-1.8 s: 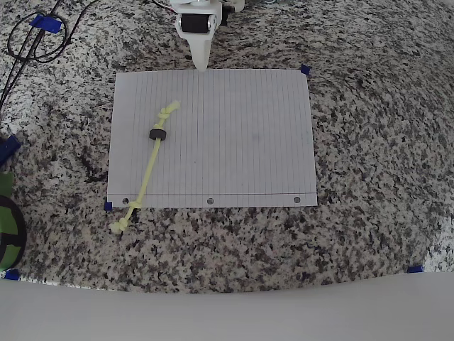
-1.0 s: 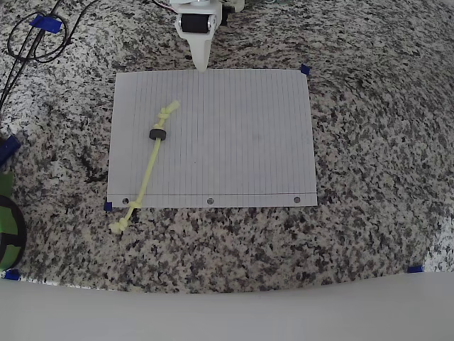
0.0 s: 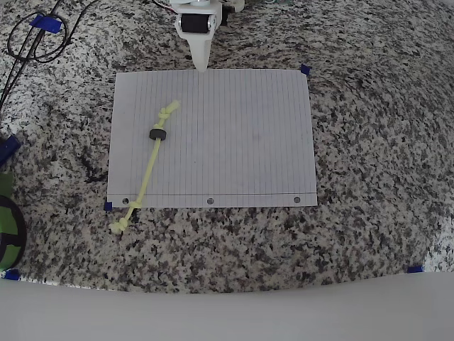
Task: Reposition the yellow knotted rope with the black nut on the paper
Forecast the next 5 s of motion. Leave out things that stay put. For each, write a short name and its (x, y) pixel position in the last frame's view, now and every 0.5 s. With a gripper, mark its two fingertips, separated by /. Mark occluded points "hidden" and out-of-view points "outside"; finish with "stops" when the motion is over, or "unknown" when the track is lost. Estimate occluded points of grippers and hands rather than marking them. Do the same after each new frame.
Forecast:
yellow knotted rope with black nut: (148, 167) (148, 167) (148, 167) (148, 167) (148, 167) (148, 167) (148, 166) (138, 154) (126, 140) (114, 123) (105, 98)
white gripper with green tape: (201, 70)/(203, 71) (195, 71)/(197, 72) (184, 76)/(186, 77) (158, 94)/(166, 98) (151, 107)/(167, 117) (151, 109)/(168, 119) (152, 113)/(168, 122) (146, 108)/(157, 115) (139, 100)/(144, 105) (127, 89)/(129, 92) (101, 60)/(109, 61)

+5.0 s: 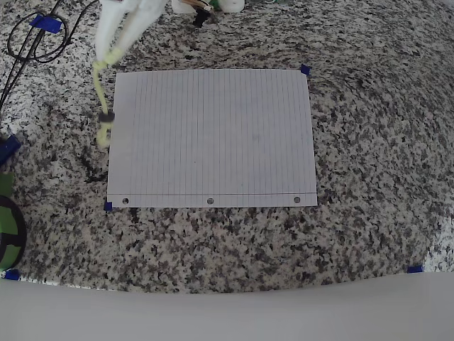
yellow knotted rope with black nut: (105, 98) (133, 100) (162, 101) (185, 104) (202, 107) (211, 117) stops
white gripper with green tape: (101, 60)/(109, 61) (141, 67)/(147, 68) (181, 74)/(184, 76) (215, 79)/(218, 81) (239, 82)/(246, 84) (245, 80)/(259, 82) (207, 93)/(210, 95) (182, 98)/(179, 105) (163, 101)/(156, 112) (156, 103)/(148, 117) (158, 105)/(150, 119)

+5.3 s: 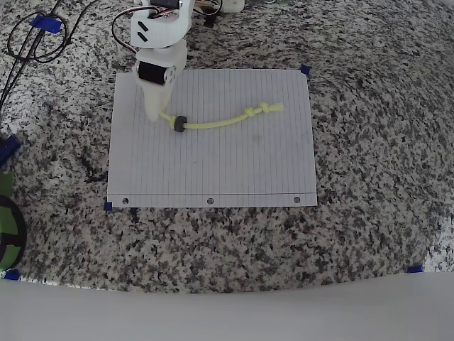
yellow knotted rope with black nut: (213, 119) (212, 117) (211, 117) (204, 113) (176, 97) (148, 82) (121, 71) (100, 77) (93, 80) (110, 85) (148, 98)
white gripper with green tape: (160, 107)/(152, 121) (159, 108)/(156, 115) (157, 109)/(154, 116) (153, 103)/(150, 110) (138, 77)/(140, 85) (124, 51)/(130, 60) (108, 33)/(117, 43) (86, 48)/(95, 59) (82, 59)/(91, 66) (113, 69)/(122, 71) (178, 83)/(189, 81)

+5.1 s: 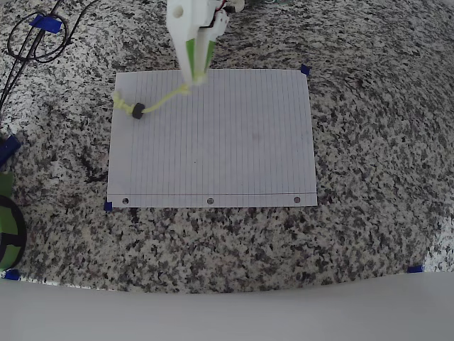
yellow knotted rope with black nut: (156, 101) (174, 105) (192, 109) (210, 113) (210, 113) (210, 113) (210, 113) (210, 113) (210, 110) (211, 106) (211, 105)
white gripper with green tape: (191, 86)/(202, 82) (209, 85)/(223, 81) (226, 84)/(245, 80) (244, 83)/(266, 78) (240, 86)/(246, 82) (218, 106)/(222, 106) (212, 121)/(213, 123) (224, 129)/(227, 131) (239, 124)/(242, 126) (243, 117)/(245, 119) (237, 125)/(239, 128)

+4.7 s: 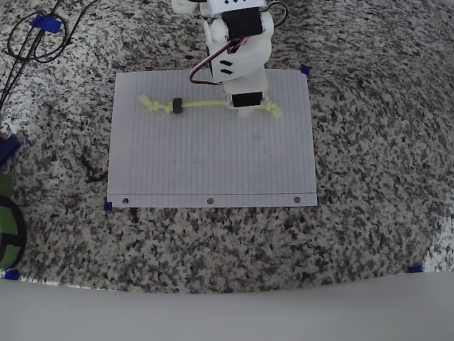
white gripper with green tape: (243, 114)/(245, 117) (229, 122)/(231, 125) (203, 89)/(205, 91) (189, 71)/(191, 72) (185, 67)/(188, 68) stops

